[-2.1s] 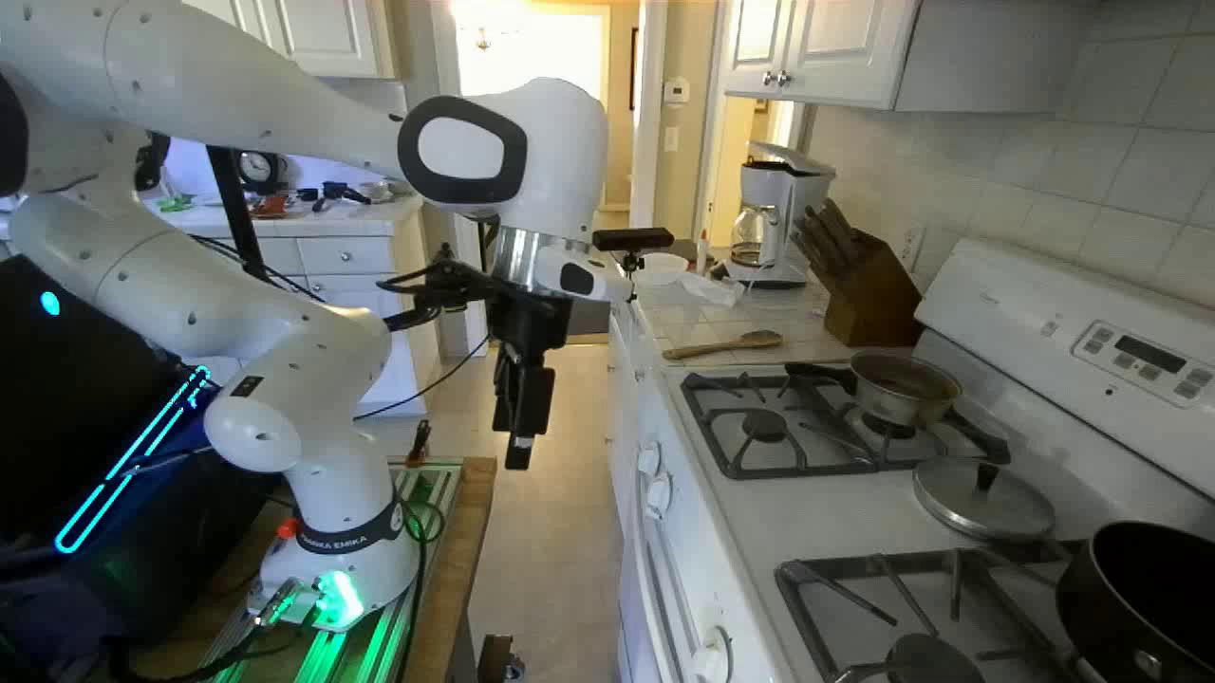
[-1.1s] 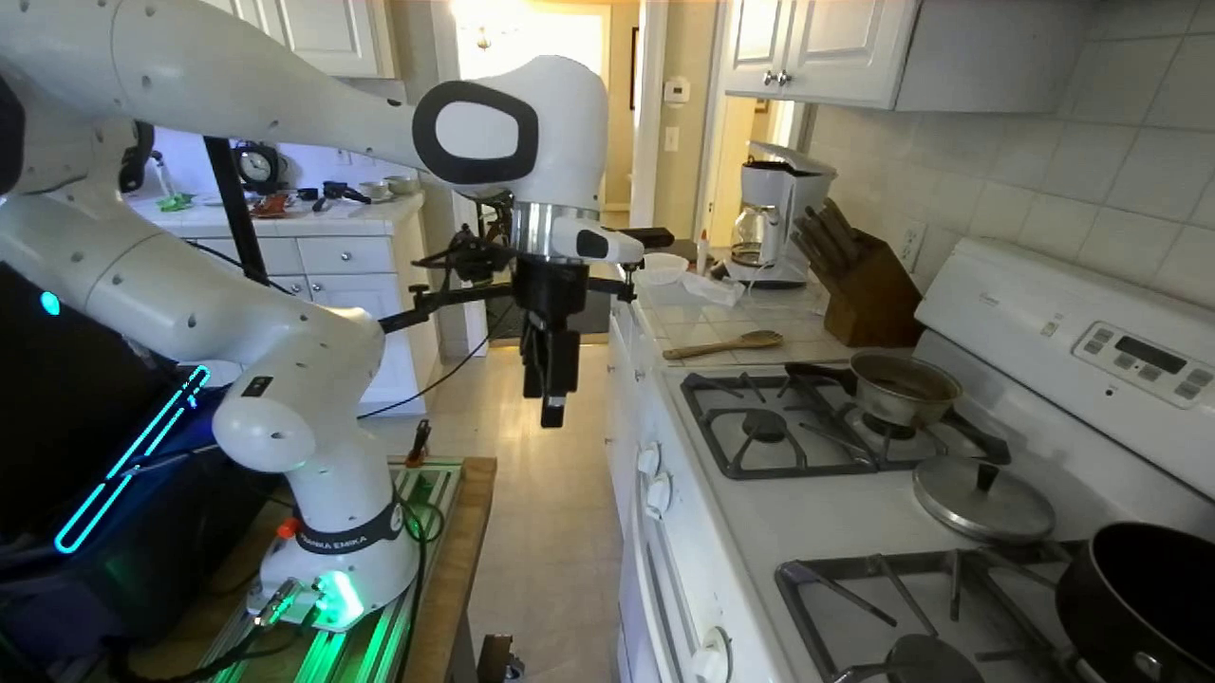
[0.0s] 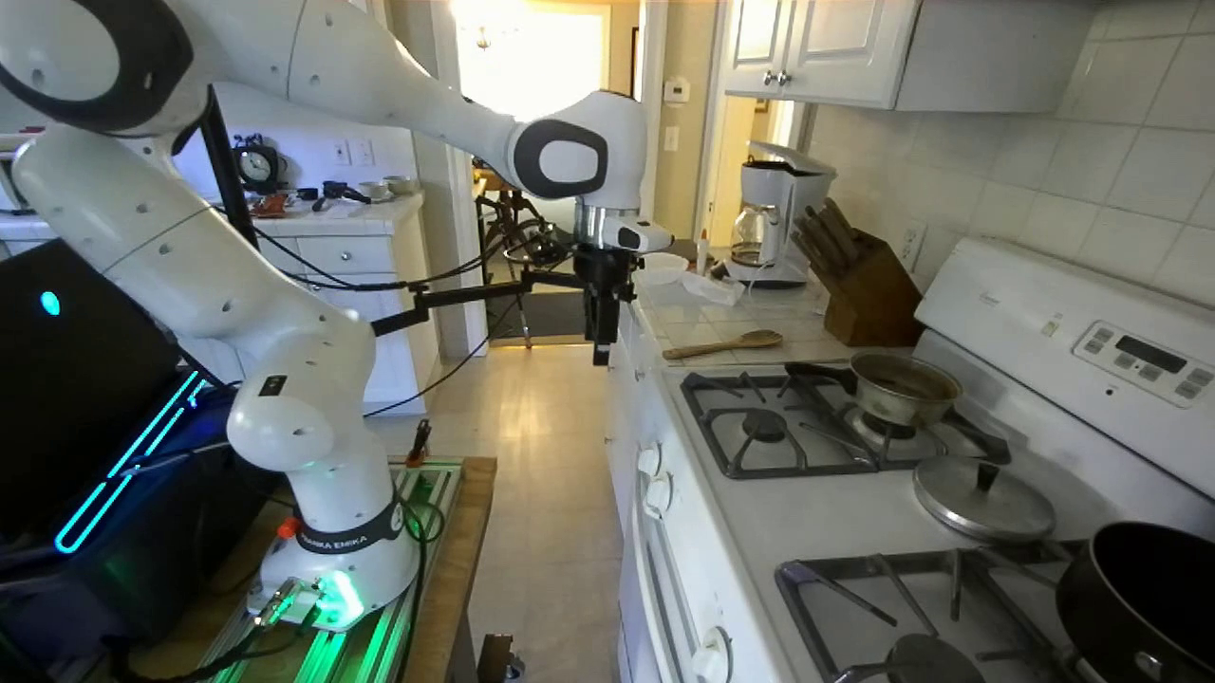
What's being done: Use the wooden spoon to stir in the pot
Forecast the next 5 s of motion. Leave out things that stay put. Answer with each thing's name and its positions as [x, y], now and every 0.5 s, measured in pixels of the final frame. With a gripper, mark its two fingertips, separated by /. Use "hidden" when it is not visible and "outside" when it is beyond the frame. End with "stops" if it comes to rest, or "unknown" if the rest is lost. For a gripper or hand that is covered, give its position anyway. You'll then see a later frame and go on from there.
gripper: [603, 363]/[595, 341] [643, 330]/[634, 306] [648, 322]/[636, 297] [672, 317]/[653, 292] [693, 324]/[671, 299] [687, 327]/[665, 303] [695, 330]/[669, 309] [713, 342]/[683, 323] [712, 355]/[682, 337] [710, 354]/[691, 345] [707, 351]/[697, 346]

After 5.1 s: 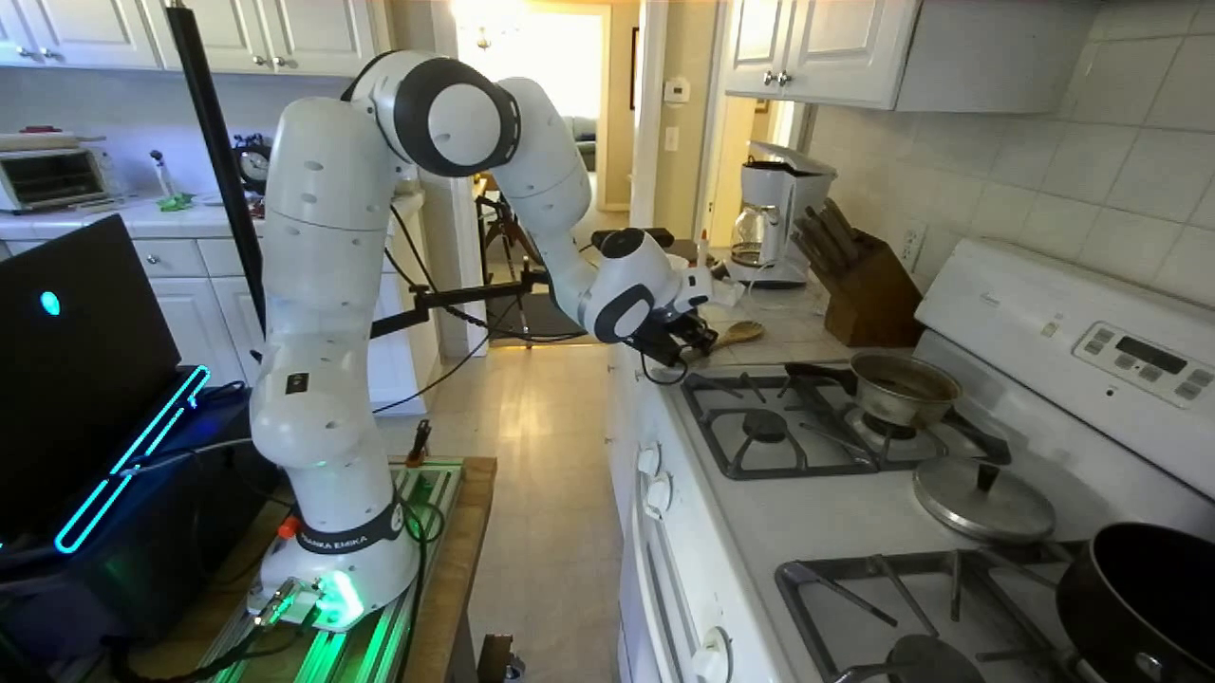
wooden spoon: [721, 341] [745, 318] [754, 305] [774, 306] [795, 309] [820, 313] [849, 318] [877, 323] [888, 327] [891, 332] [894, 346]
gripper: [707, 350]/[698, 346] [726, 328]/[717, 324] [734, 312]/[726, 307] [765, 302]/[755, 296] [783, 319]/[772, 312] [792, 316]/[780, 310] [837, 316]/[821, 316] [876, 322]/[857, 325] [890, 323]/[871, 327] [893, 326]/[874, 331] [900, 342]/[881, 348]

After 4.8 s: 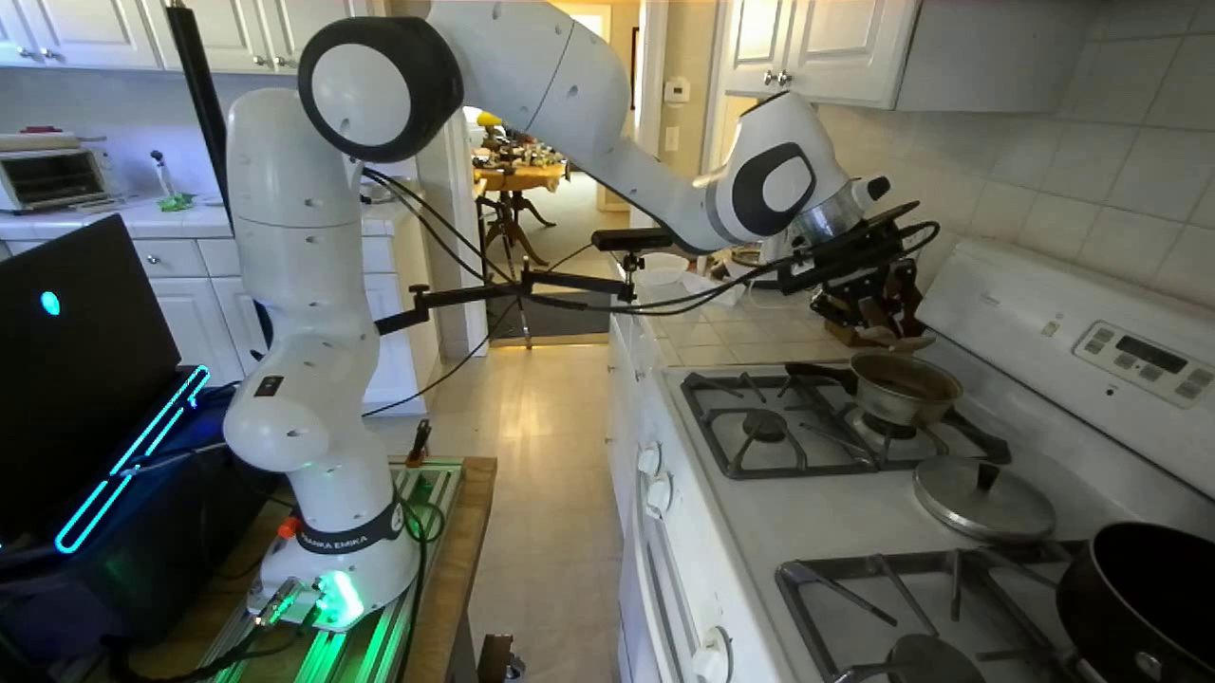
wooden spoon: [894, 338] [894, 354] [893, 364] [892, 370] [892, 370] [895, 371] [903, 373] [901, 374] [895, 374] [886, 372] [875, 370]
gripper: [899, 335]/[880, 341] [901, 351]/[882, 357] [903, 359]/[885, 365] [900, 364]/[883, 370] [894, 362]/[876, 368] [908, 364]/[890, 370] [920, 367]/[901, 373] [897, 363]/[879, 369] [894, 364]/[876, 370] [910, 374]/[890, 379] [887, 368]/[869, 372]

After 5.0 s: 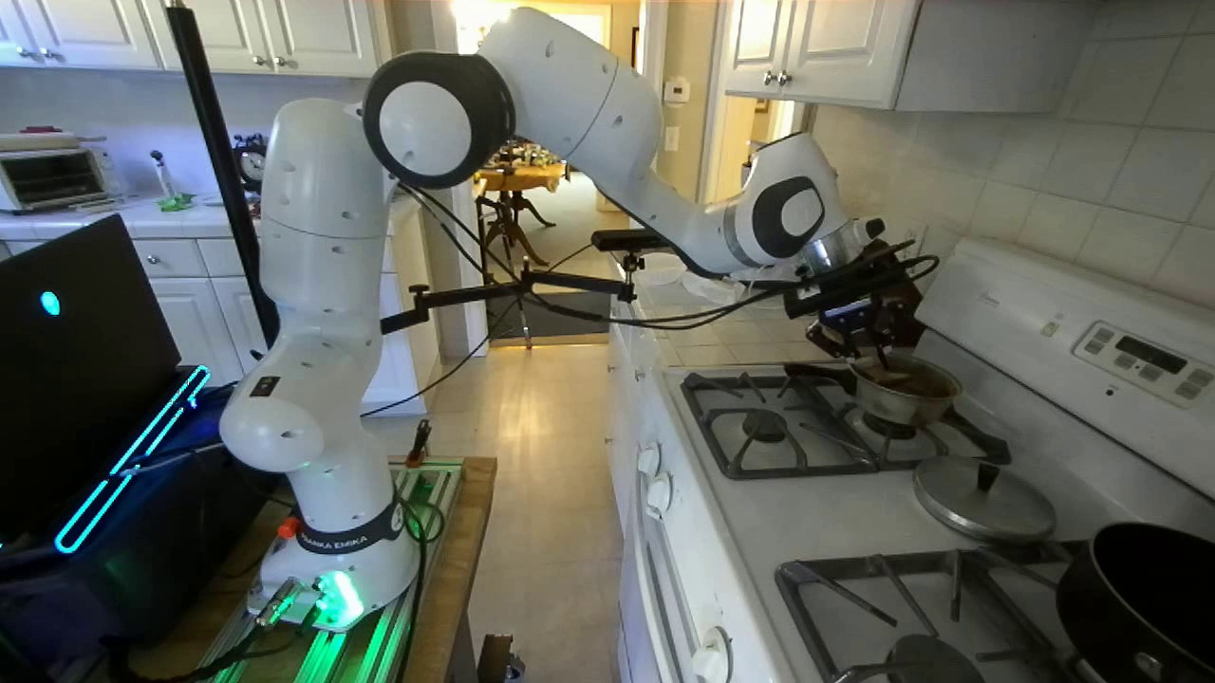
wooden spoon: [875, 370] [886, 372] [894, 373] [881, 370] [880, 371] [892, 377] [867, 371] [880, 368] [897, 373] [874, 364] [847, 342]
gripper: [887, 368]/[869, 372] [897, 367]/[878, 373] [901, 371]/[882, 376] [877, 362]/[860, 367] [897, 371]/[878, 376] [900, 375]/[881, 380] [876, 368]/[858, 372] [889, 368]/[871, 371] [901, 376]/[882, 378] [879, 358]/[861, 354] [834, 344]/[819, 335]

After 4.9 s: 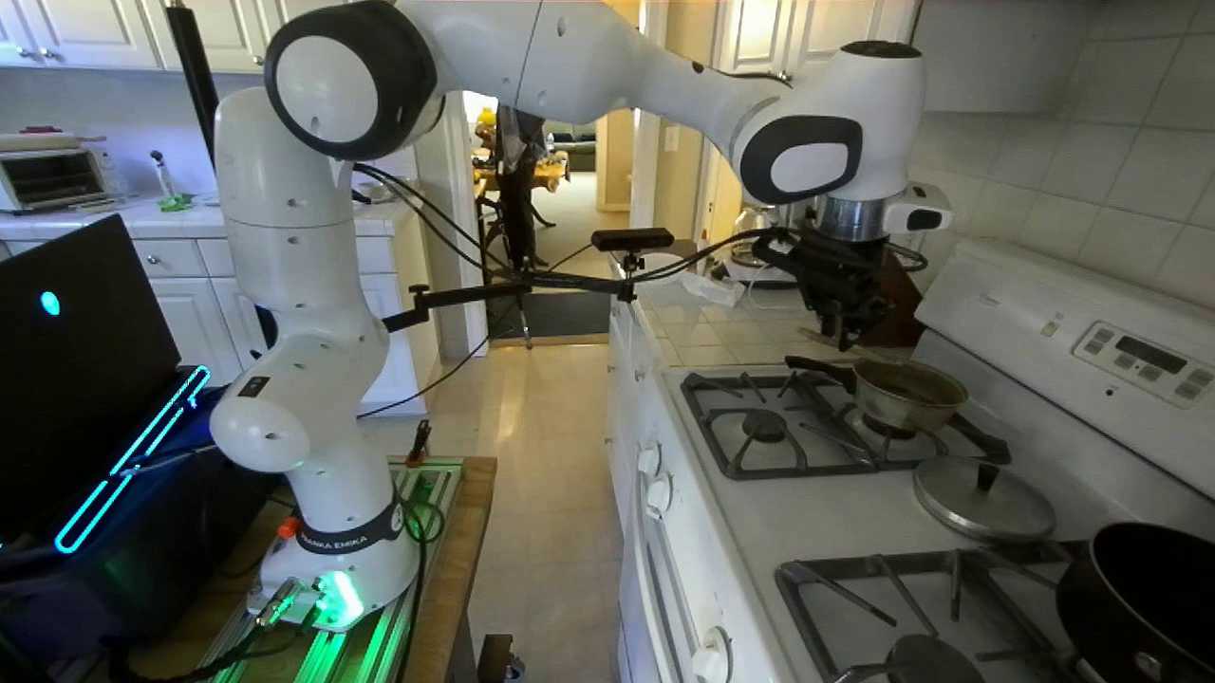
wooden spoon: [852, 347] [812, 309] [748, 311] [710, 309] [692, 306] [703, 301] [720, 316] [730, 334] stops
gripper: [844, 349]/[829, 341] [795, 308]/[785, 295] [731, 320]/[722, 308] [686, 313]/[677, 302] [665, 312]/[657, 302] [688, 306]/[680, 298] [708, 322]/[700, 316] [716, 346]/[708, 341] [735, 342]/[712, 329] [771, 340]/[736, 322] [767, 319]/[732, 297]

